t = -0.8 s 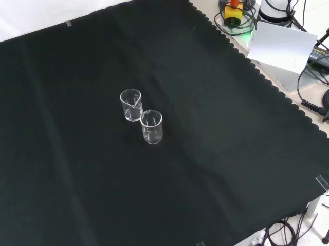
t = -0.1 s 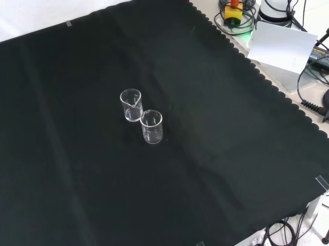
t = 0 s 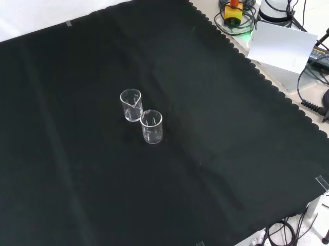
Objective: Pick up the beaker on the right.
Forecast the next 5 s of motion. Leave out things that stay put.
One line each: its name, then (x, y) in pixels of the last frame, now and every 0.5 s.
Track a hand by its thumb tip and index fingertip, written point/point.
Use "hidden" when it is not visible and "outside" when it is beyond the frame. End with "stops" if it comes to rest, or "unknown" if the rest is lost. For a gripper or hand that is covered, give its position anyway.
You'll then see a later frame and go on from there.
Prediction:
white and black robot hand: outside outside outside outside (133, 32)/(96, 25) (132, 49)/(93, 45) (134, 65)/(95, 66) (138, 72)/(100, 76) (143, 75)/(105, 81) (144, 78)/(106, 85) (146, 84)/(108, 92)

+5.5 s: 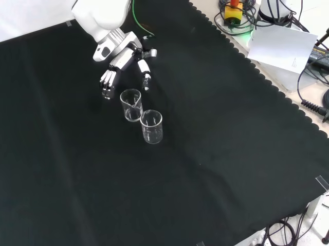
white and black robot hand: (146, 89)/(109, 98) (147, 91)/(109, 100) (147, 96)/(110, 104) (145, 95)/(109, 103) (146, 96)/(110, 103) (146, 97)/(110, 105) (146, 99)/(110, 107) (146, 101)/(110, 109) (146, 103)/(110, 110) (146, 104)/(114, 110) (146, 104)/(119, 110)

